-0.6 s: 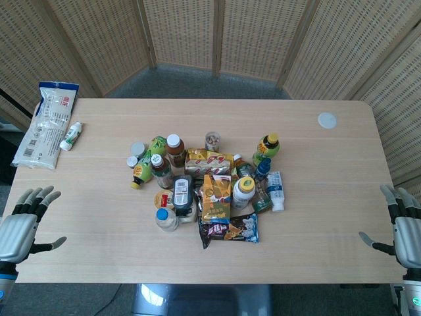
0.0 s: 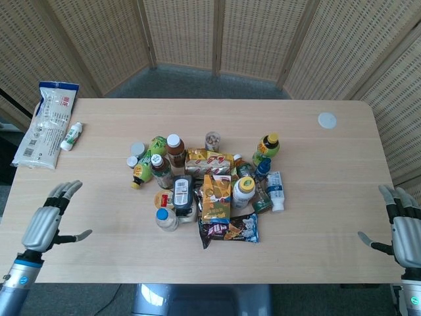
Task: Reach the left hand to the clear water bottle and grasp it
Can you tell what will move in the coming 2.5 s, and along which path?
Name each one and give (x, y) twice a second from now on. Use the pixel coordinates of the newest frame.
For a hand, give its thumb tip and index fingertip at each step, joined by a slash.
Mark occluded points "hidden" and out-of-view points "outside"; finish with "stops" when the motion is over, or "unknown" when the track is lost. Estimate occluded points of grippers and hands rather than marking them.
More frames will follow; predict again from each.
left robot hand: (91, 231)/(82, 183) (127, 230)/(126, 182) (150, 235)/(152, 188) (166, 237)/(168, 191) (169, 237)/(170, 197) (167, 236)/(169, 215)

